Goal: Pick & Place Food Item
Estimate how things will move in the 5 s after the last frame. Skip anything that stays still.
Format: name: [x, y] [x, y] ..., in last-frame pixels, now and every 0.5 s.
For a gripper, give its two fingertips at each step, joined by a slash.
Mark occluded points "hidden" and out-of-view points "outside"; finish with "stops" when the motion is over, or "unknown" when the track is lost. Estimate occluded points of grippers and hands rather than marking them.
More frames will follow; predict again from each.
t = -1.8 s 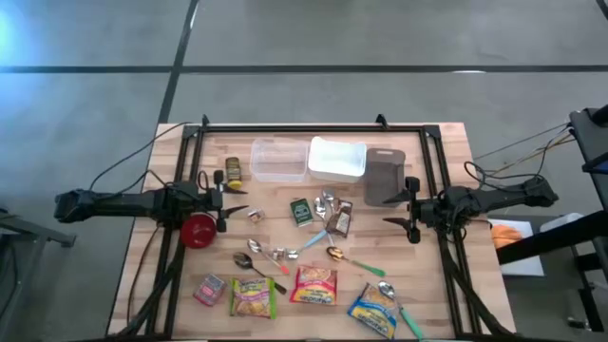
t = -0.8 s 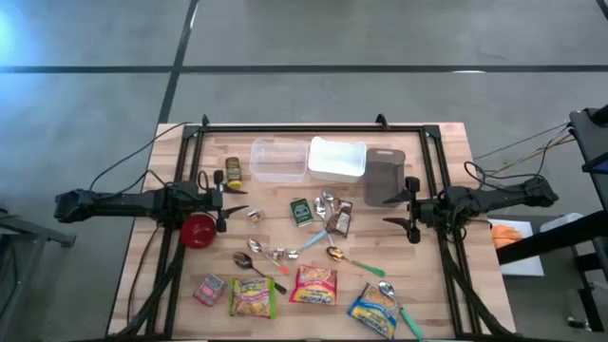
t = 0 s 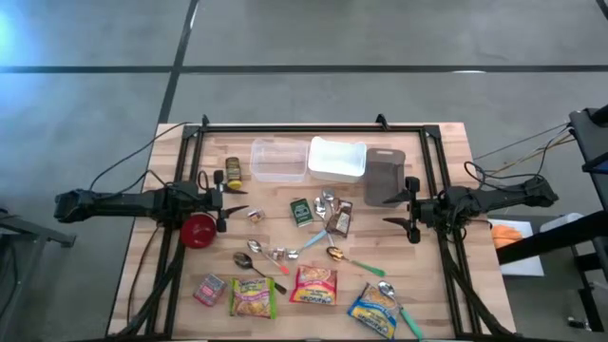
robot's left gripper: [248, 195]/[248, 207] [248, 195]/[248, 207] [248, 195]/[248, 207] [249, 193]/[249, 203] [249, 192]/[249, 201] [249, 203]/[249, 212] [248, 214]/[249, 223] [252, 212]/[255, 222] [248, 204]/[256, 224] [251, 211]/[256, 229] [253, 211]/[257, 224]

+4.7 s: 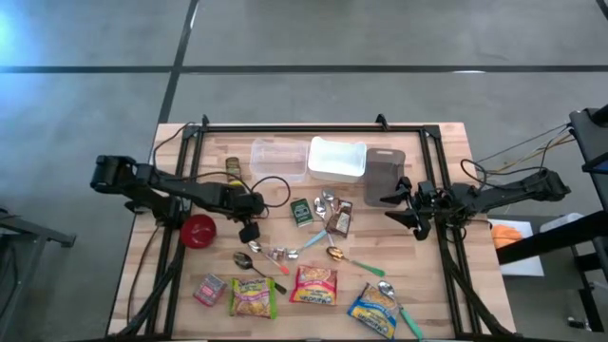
small spice jar: hidden hidden [270, 214] [280, 217] [294, 221] [293, 220] [293, 220] [295, 217] [305, 211] [316, 204] hidden
robot's left gripper: [251, 212]/[257, 228] [254, 212]/[257, 222] [266, 213]/[269, 222] [287, 210]/[288, 221] [298, 218]/[296, 231] [299, 218]/[297, 230] [301, 217]/[299, 230] [301, 217]/[300, 229] [302, 212]/[300, 236] [300, 209]/[299, 233] [282, 201]/[281, 225]
robot's right gripper: [383, 215]/[378, 202] [382, 214]/[378, 201] [372, 213]/[369, 201] [335, 218]/[336, 204] [313, 225]/[314, 211] [297, 228]/[299, 214] [297, 228]/[298, 214] [297, 225]/[298, 215] [297, 225]/[298, 214] [302, 219]/[304, 209] [334, 190]/[339, 181]

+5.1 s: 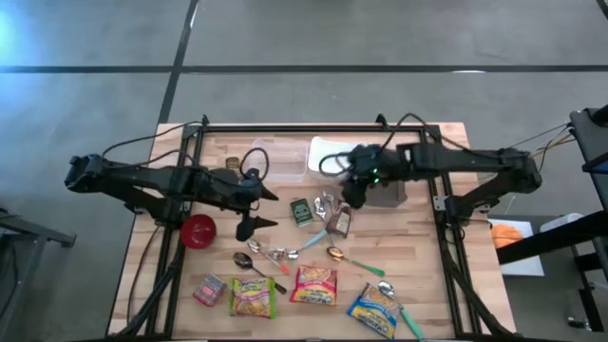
robot's right gripper: [344, 183]/[349, 175] [373, 159]/[382, 155] [374, 159]/[382, 155] [372, 167]/[379, 163] [369, 168]/[377, 165] [369, 171]/[385, 164] [369, 174]/[384, 165] [350, 217]/[360, 198] [336, 232]/[345, 213] [332, 235]/[341, 217] [332, 235]/[341, 217]

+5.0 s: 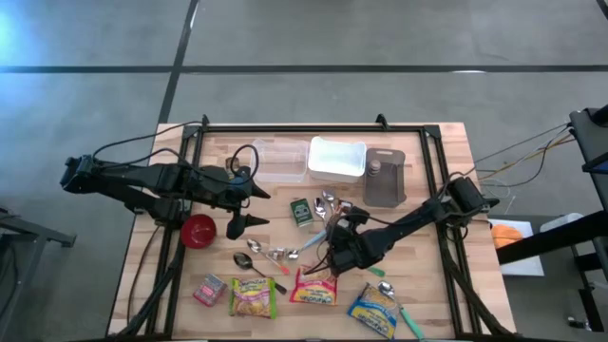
brown spice box: [340, 219] [340, 219] [342, 216] [346, 208] stops
robot's right gripper: [332, 235]/[341, 217] [332, 234]/[342, 216] [336, 229]/[344, 215] [341, 221]/[342, 219] [341, 220]/[341, 220] [350, 235]/[350, 235] [353, 249]/[354, 244] [352, 257]/[357, 243] [350, 264]/[356, 250] [352, 261]/[355, 253] [351, 257]/[351, 257]

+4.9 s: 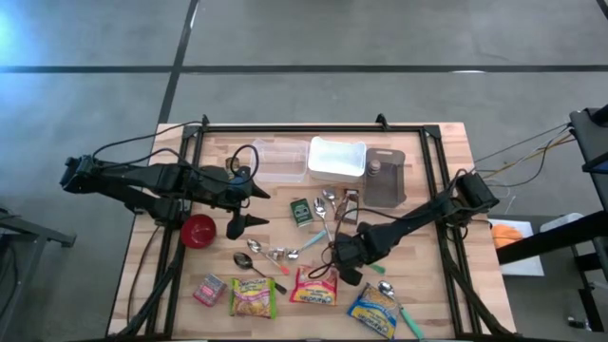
gold spoon with green handle: [355, 261] [348, 223] [341, 185] [333, 147] [333, 152] [334, 156] [335, 160] stops
robot's right gripper: [352, 258]/[352, 257] [349, 239]/[349, 239] [344, 185]/[345, 184] [326, 149]/[326, 149] [327, 151]/[327, 151] [331, 159]/[331, 159] [334, 167]/[334, 167] [334, 167]/[334, 167] [332, 170]/[336, 164] [333, 168]/[338, 161] [340, 172]/[344, 162]

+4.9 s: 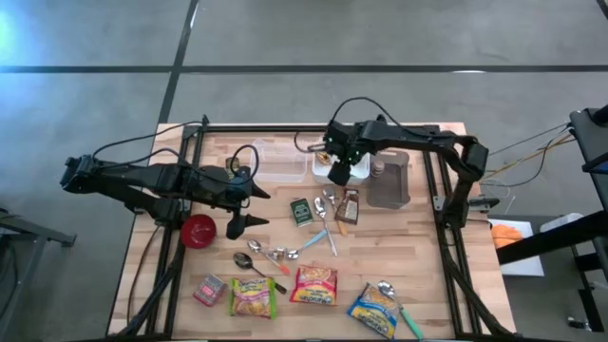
blue ramen packet: [374, 311] [374, 311] [374, 311] [374, 311] [374, 311] [374, 311] [374, 311] [371, 308] [366, 300] [360, 275] [355, 251]
robot's right gripper: [337, 171]/[342, 161] [341, 197]/[342, 186] [368, 242]/[370, 231] [373, 278]/[375, 268] [369, 289]/[371, 279] [366, 295]/[368, 285] [366, 295]/[368, 285] [366, 290]/[366, 290] [351, 287]/[351, 286] [352, 271]/[352, 270] [358, 253]/[358, 253]

